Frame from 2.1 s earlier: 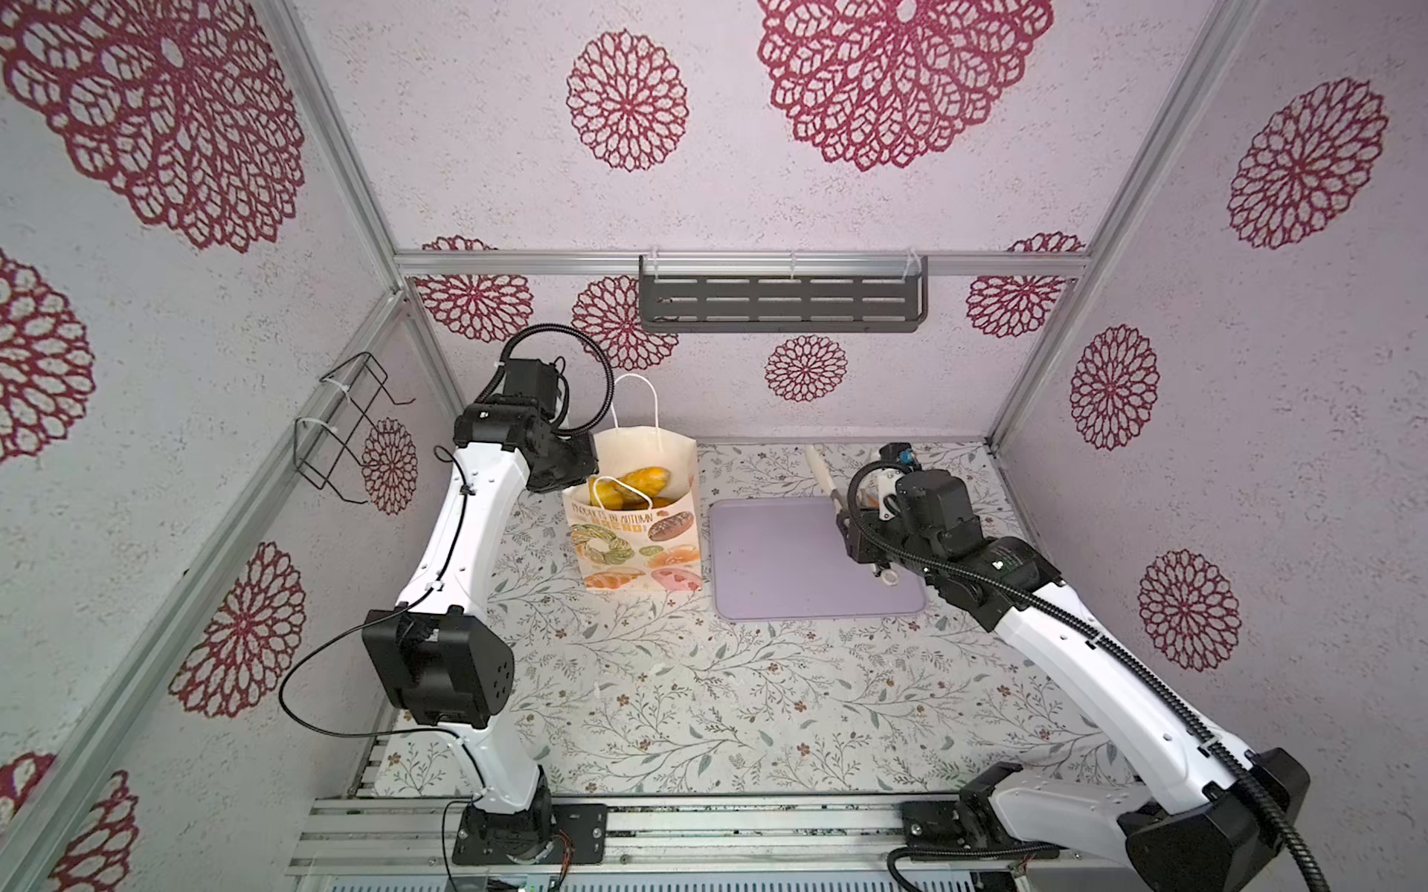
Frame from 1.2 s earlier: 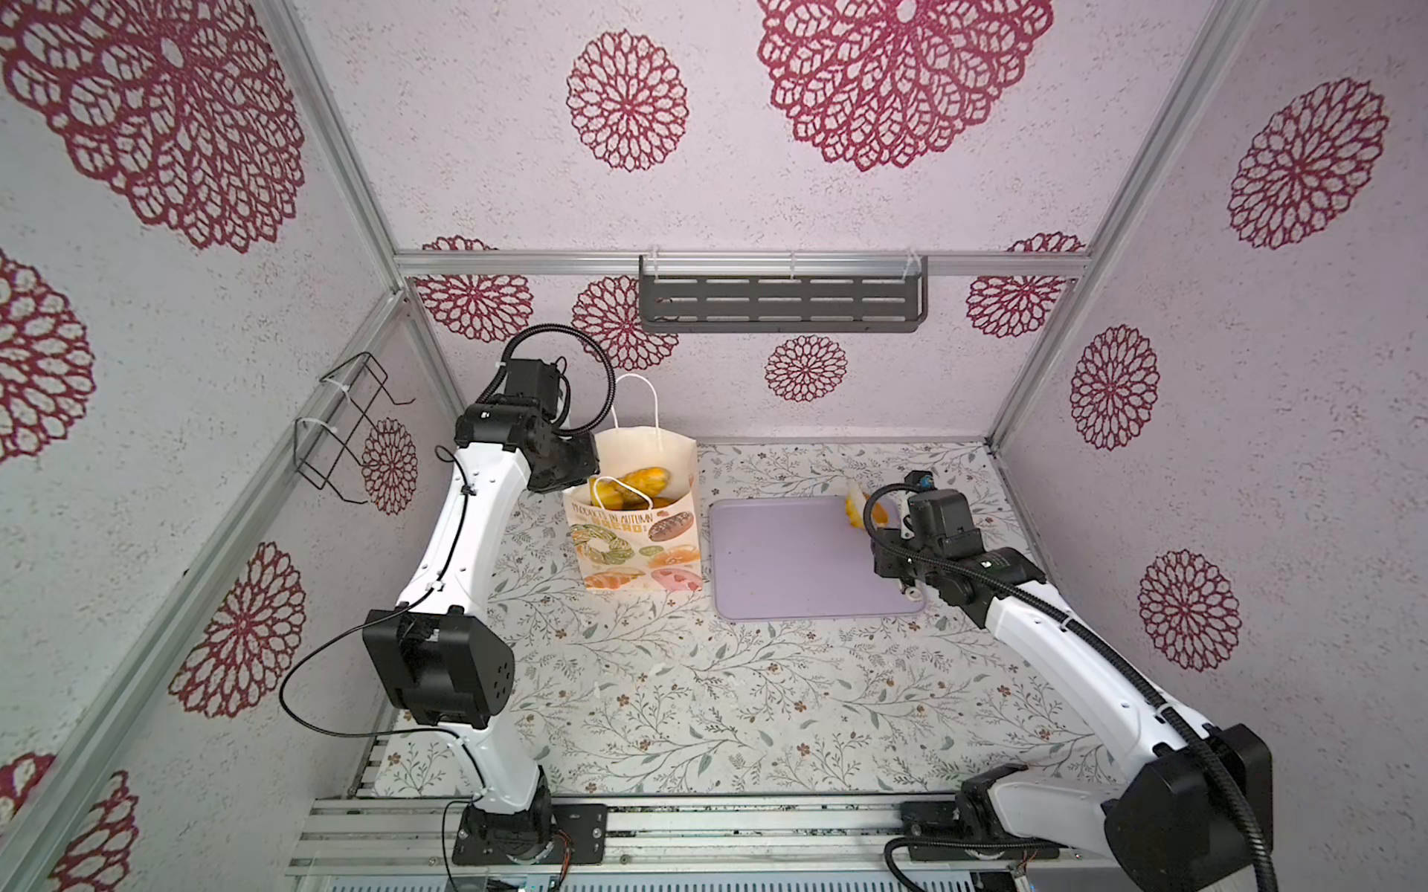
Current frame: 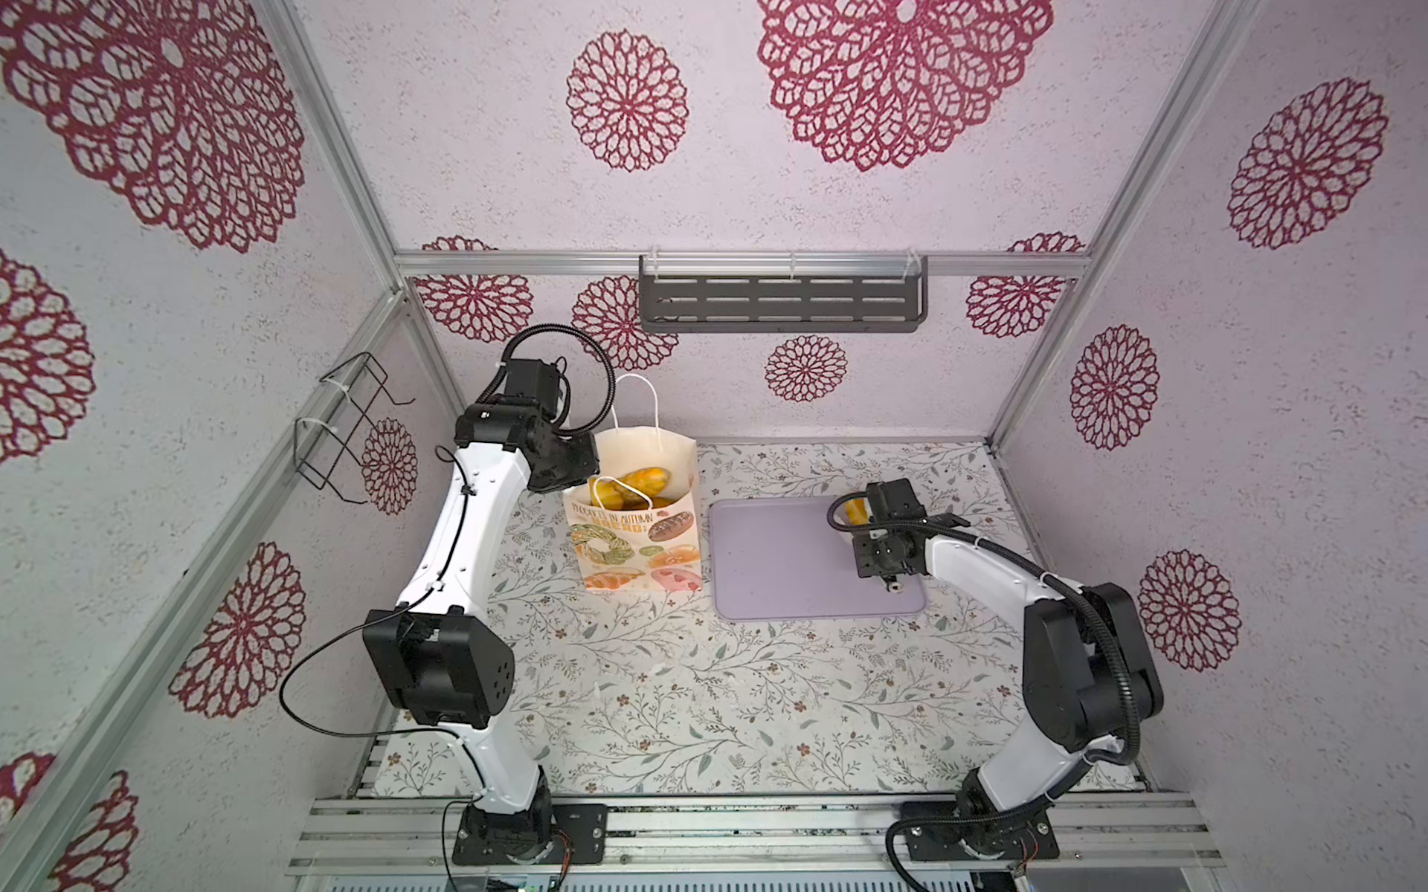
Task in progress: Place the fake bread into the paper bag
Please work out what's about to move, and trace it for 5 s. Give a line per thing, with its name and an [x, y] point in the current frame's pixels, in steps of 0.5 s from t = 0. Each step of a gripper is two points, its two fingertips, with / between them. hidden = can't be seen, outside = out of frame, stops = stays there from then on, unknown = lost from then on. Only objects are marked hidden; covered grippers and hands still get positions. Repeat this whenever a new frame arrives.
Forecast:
yellow fake croissant bread: [861, 511] [861, 508] [861, 508] [864, 503] [866, 490] [859, 476] [848, 464] [828, 446] [803, 430] [768, 415] [730, 415]
cream-tipped kitchen tongs: [875, 540] [875, 535] [876, 537] [880, 537] [881, 533] [876, 526] [868, 520] [848, 508] [826, 497] [794, 491] [760, 489]
robot's right gripper: [862, 560]/[891, 556] [869, 553]/[891, 550] [872, 554]/[885, 552] [870, 555]/[884, 554] [871, 549]/[884, 549] [864, 539]/[878, 540] [853, 534]/[866, 534] [836, 520]/[849, 520] [812, 509]/[826, 508] [781, 501]/[795, 499] [750, 502]/[763, 499]

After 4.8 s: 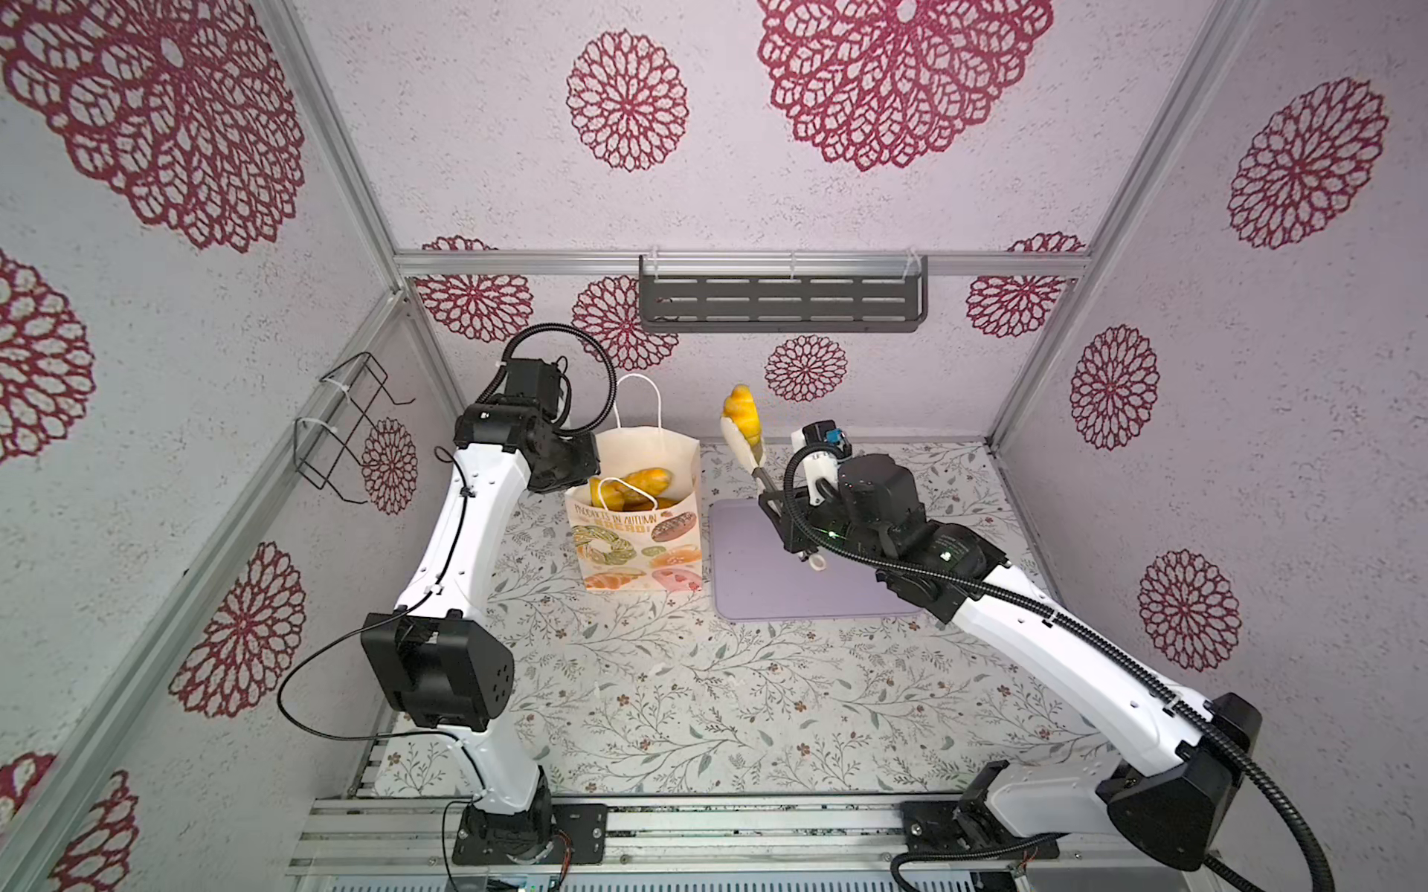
yellow fake croissant bread: [743, 413] [710, 419] [675, 430] [649, 442] [641, 462] [644, 480] stops
cream-tipped kitchen tongs: [772, 488] [743, 491] [711, 500] [687, 508] [676, 513] [679, 510] [694, 502] [731, 493] [804, 491] [878, 498] [915, 516]
robot's left gripper: [589, 473]/[589, 473] [589, 472]/[589, 472] [589, 472]/[589, 472] [589, 473]/[589, 473] [589, 473]/[589, 473] [588, 473]/[590, 473] [583, 473]/[593, 470] [577, 473]/[593, 469] [573, 473]/[590, 468] [554, 469]/[588, 460] [519, 469]/[578, 453]
robot's right gripper: [760, 500]/[774, 497] [732, 506]/[745, 502] [699, 515]/[712, 510] [673, 521]/[686, 515] [665, 528]/[687, 519] [664, 528]/[689, 518] [678, 514]/[705, 503] [711, 509]/[740, 498] [791, 492]/[821, 486] [867, 505]/[900, 503] [892, 529]/[926, 529]

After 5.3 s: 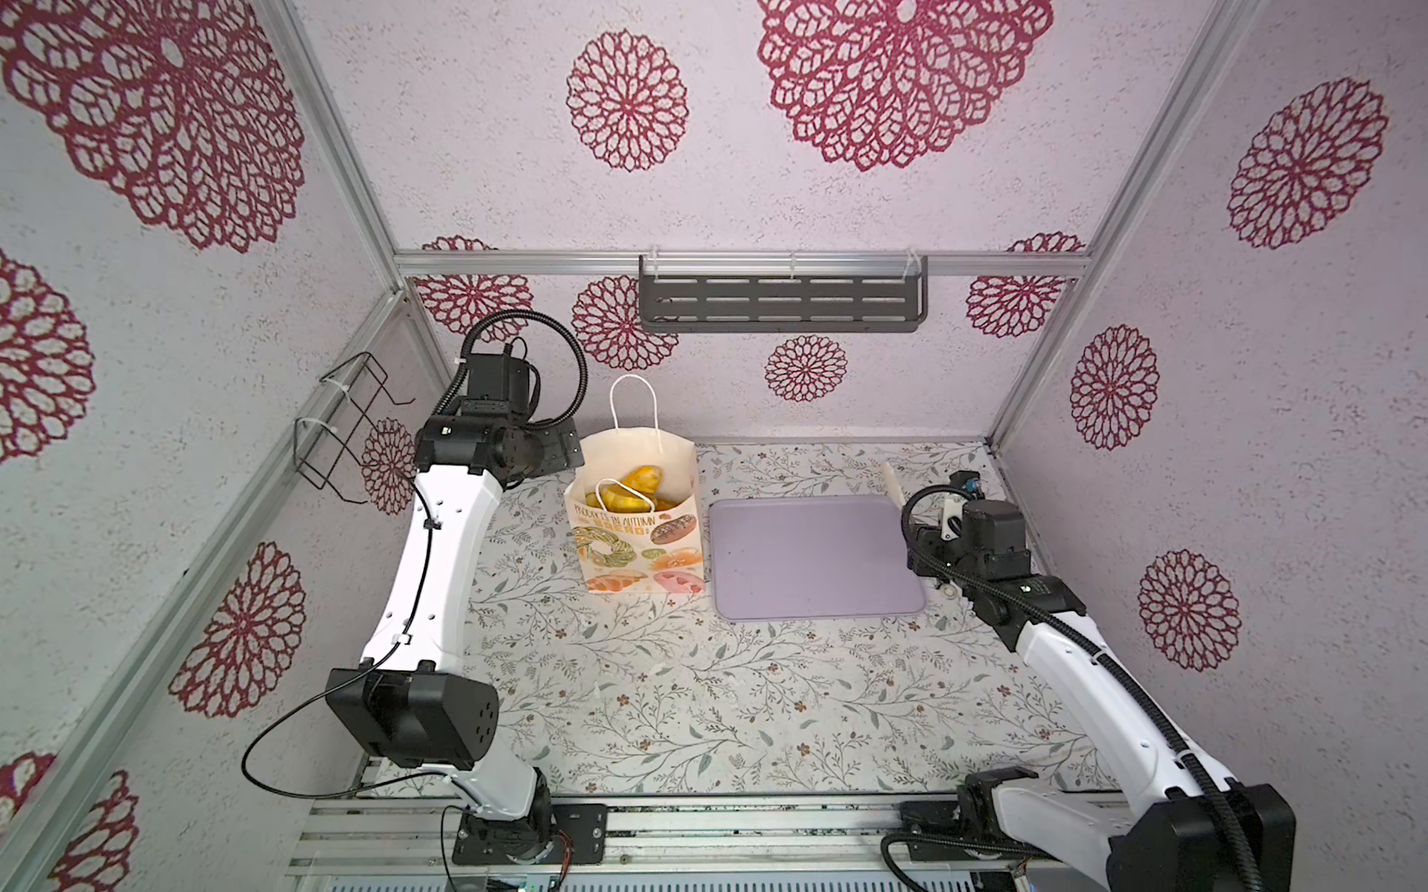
cream-tipped kitchen tongs: [928, 526] [940, 537] [944, 546] stops
robot's left gripper: [507, 464]/[568, 448] [505, 467]/[565, 450] [490, 475]/[551, 458] [474, 468]/[536, 451] [469, 466]/[532, 448] [467, 468]/[530, 448] [458, 473]/[519, 448] [449, 498]/[508, 470] [456, 547]/[514, 518] [460, 591]/[513, 561] [452, 589]/[504, 558]
robot's right gripper: [908, 533]/[944, 536] [930, 551]/[967, 557] [936, 559]/[974, 564] [942, 569]/[981, 573] [944, 585]/[982, 589] [939, 576]/[984, 582] [940, 572]/[997, 581] [946, 562]/[1004, 576] [942, 559]/[997, 578] [947, 560]/[1000, 583] [952, 567]/[1006, 591]

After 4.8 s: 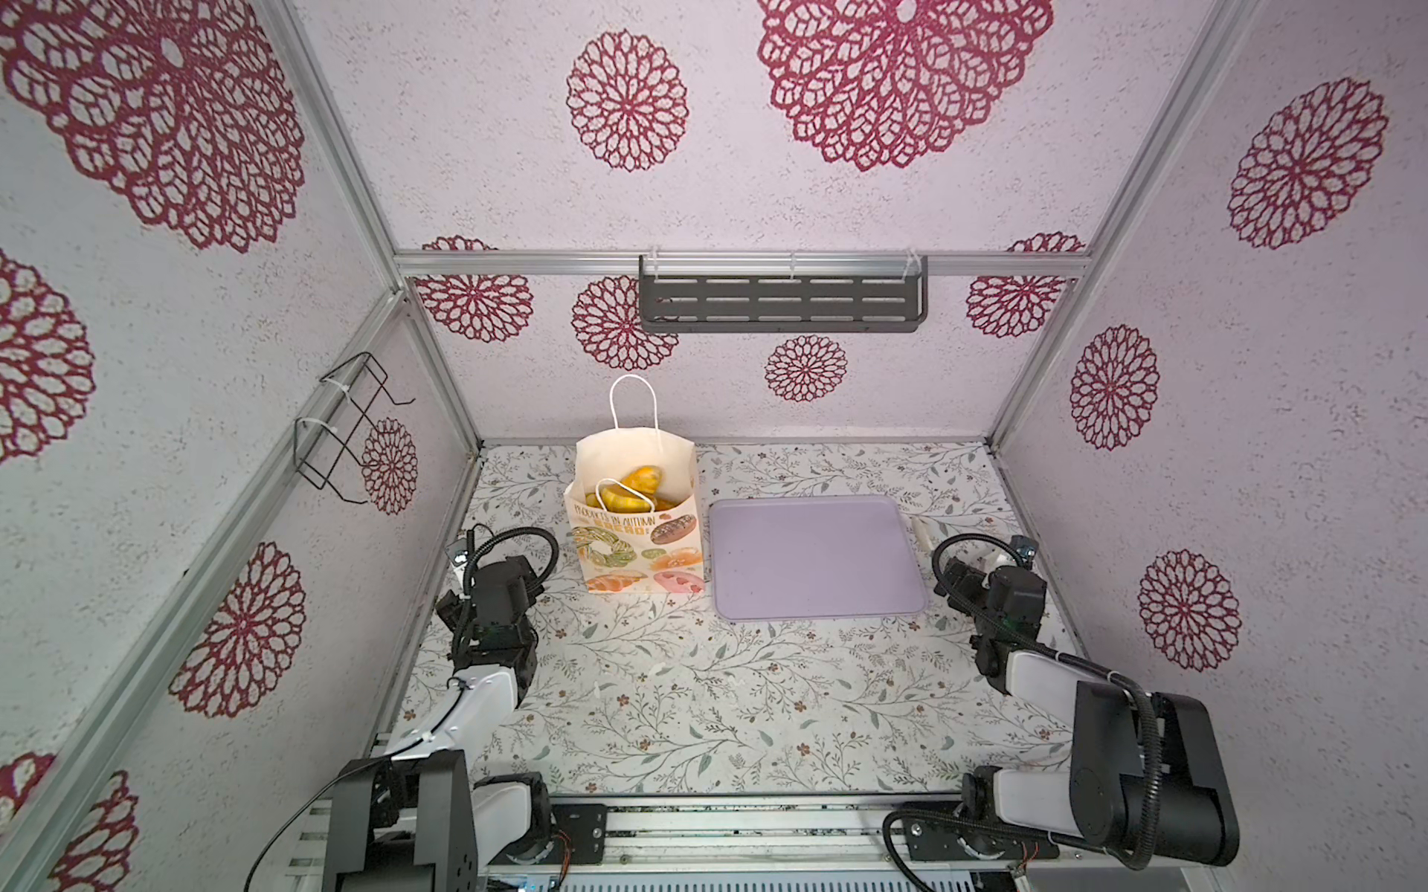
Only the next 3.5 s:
robot's left gripper: [452, 594]/[504, 563] [455, 581]/[506, 553] [471, 558]/[522, 537] [483, 552]/[534, 536] stops
robot's right gripper: [951, 563]/[1004, 586] [954, 564]/[1007, 588] [958, 564]/[1013, 586] [936, 580]/[993, 594] [914, 559]/[970, 562] stops

